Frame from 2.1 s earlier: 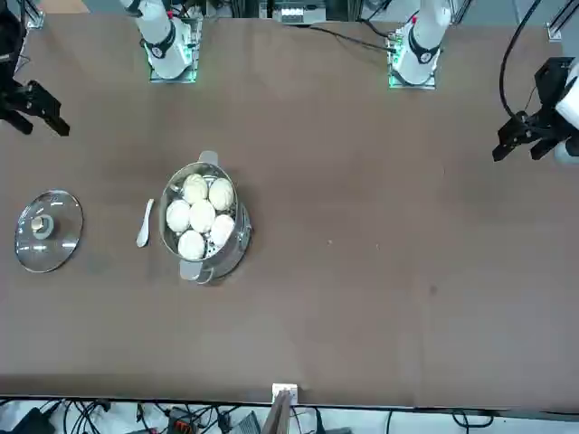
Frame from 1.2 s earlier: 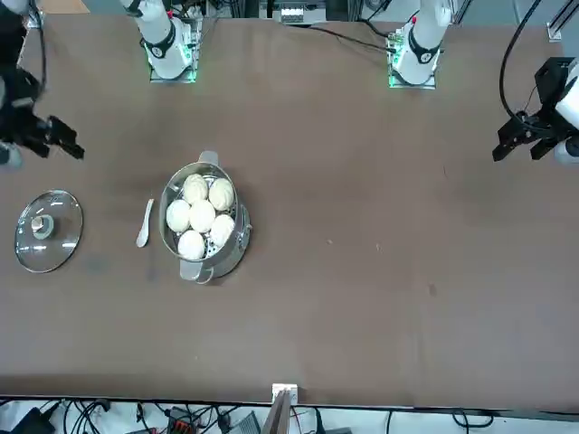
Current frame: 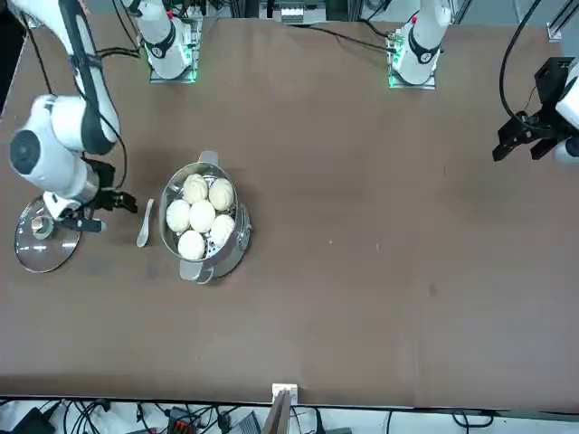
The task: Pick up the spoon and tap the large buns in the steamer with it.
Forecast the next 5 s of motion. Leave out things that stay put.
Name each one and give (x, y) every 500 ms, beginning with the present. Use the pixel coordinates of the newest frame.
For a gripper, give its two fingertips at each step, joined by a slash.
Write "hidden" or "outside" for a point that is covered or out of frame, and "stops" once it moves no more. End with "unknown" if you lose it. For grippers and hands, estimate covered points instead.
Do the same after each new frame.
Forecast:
left gripper: (135, 212)/(120, 205) (143, 215)/(129, 209) (151, 218)/(138, 213) (155, 220)/(143, 216) stops

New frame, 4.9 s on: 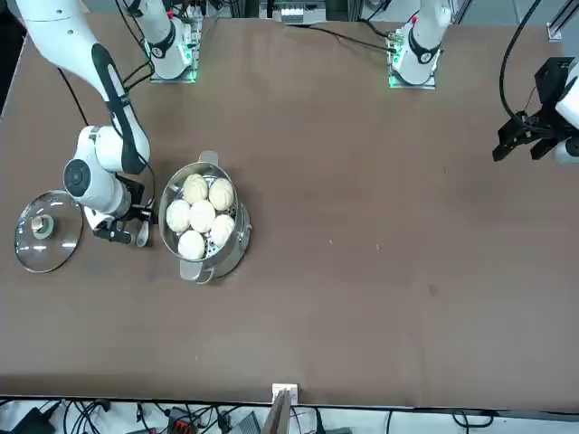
white spoon: (145, 225) (145, 225) (145, 225) (142, 226) (139, 222) (155, 207) (171, 192) (188, 188) (196, 192) (200, 196) (197, 200)
left gripper: (155, 221)/(144, 217) (153, 220)/(145, 217) (151, 219)/(146, 217) (148, 220)/(143, 217) (147, 215)/(141, 211) (163, 198)/(158, 193) (180, 180)/(175, 175) (195, 178)/(191, 173) (202, 186)/(199, 181) (207, 191)/(203, 186) (205, 194)/(201, 189)

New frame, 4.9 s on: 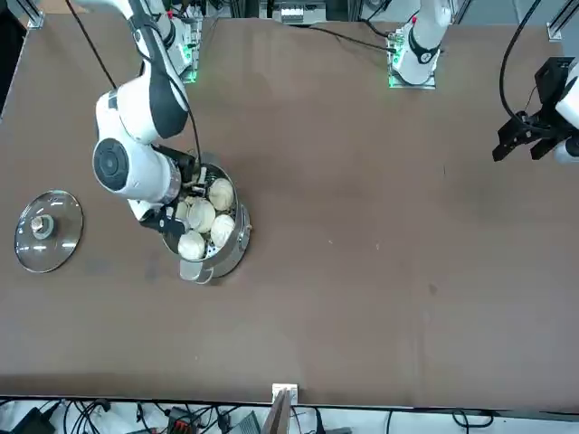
white spoon: (197, 200) (198, 201) (199, 202) (199, 202) (197, 203) (196, 203) (195, 204) (194, 204) (157, 193) (126, 194) (129, 208)
left gripper: (204, 193)/(201, 189) (205, 195)/(202, 191) (206, 197)/(204, 193) (207, 198)/(204, 193) (206, 197)/(204, 192) (205, 198)/(202, 192) (204, 198)/(201, 193) (203, 199)/(200, 193) (162, 191)/(161, 183) (137, 190)/(135, 185) (139, 203)/(137, 199)

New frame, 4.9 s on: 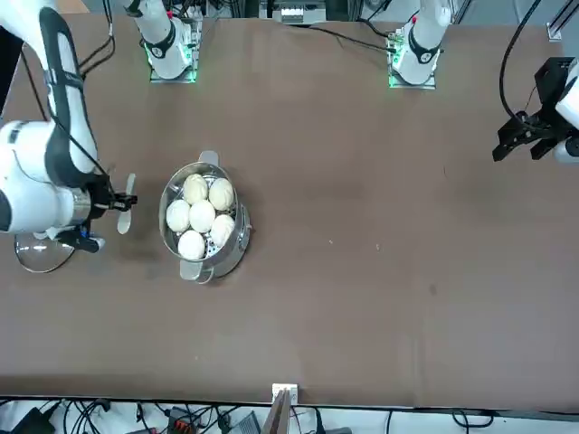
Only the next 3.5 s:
white spoon: (127, 206) (136, 212) (139, 216) stops
left gripper: (137, 202)/(135, 197) (146, 207)/(144, 203) (148, 212)/(147, 208) (150, 216)/(148, 209) (142, 216)/(134, 208) (123, 212)/(107, 206) (105, 209)/(79, 204) (96, 207)/(65, 203)

